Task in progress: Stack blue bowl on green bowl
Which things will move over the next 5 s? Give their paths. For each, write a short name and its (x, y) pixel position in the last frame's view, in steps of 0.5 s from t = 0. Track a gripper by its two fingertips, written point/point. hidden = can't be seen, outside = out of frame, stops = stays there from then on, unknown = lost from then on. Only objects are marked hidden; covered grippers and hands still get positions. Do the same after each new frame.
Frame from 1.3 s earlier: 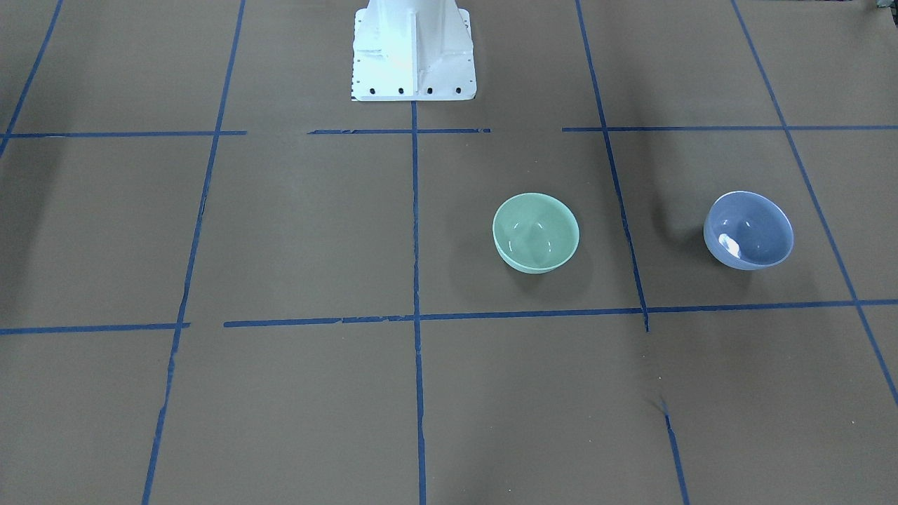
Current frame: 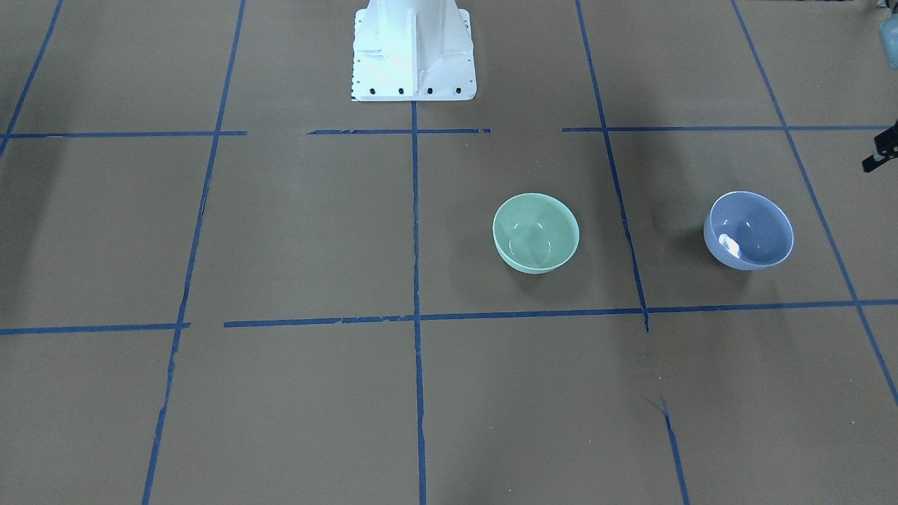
blue bowl: (748, 231) (748, 231) (748, 231) (746, 231) (745, 231) (745, 231) (744, 230) (742, 227) (706, 219) (637, 208) (596, 213)
black robot gripper: (864, 170)/(884, 168) (795, 210)/(842, 210) (772, 225)/(815, 225) (765, 226)/(793, 225) (764, 226)/(783, 225) (767, 227)/(782, 226) (769, 226)/(782, 225) (772, 224)/(783, 224) (739, 214)/(749, 214) (672, 198)/(682, 199) (630, 203)/(640, 204)

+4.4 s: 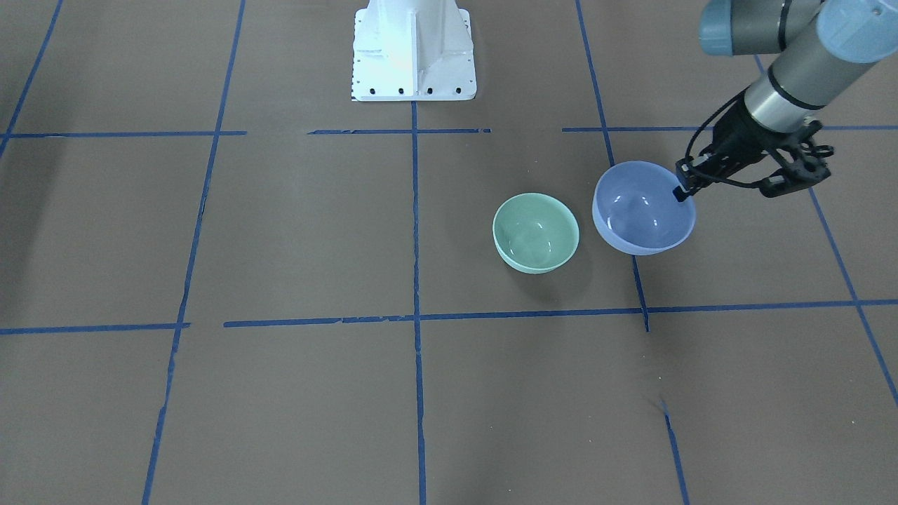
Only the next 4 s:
blue bowl: (643, 208) (601, 212) (560, 217) (533, 222) stops
black robot gripper: (678, 198)/(688, 198) (636, 202)/(646, 203) (594, 206)/(604, 208) (564, 213)/(578, 214) (595, 219)/(618, 212) (720, 200)/(741, 194) (845, 182)/(863, 177) outside outside

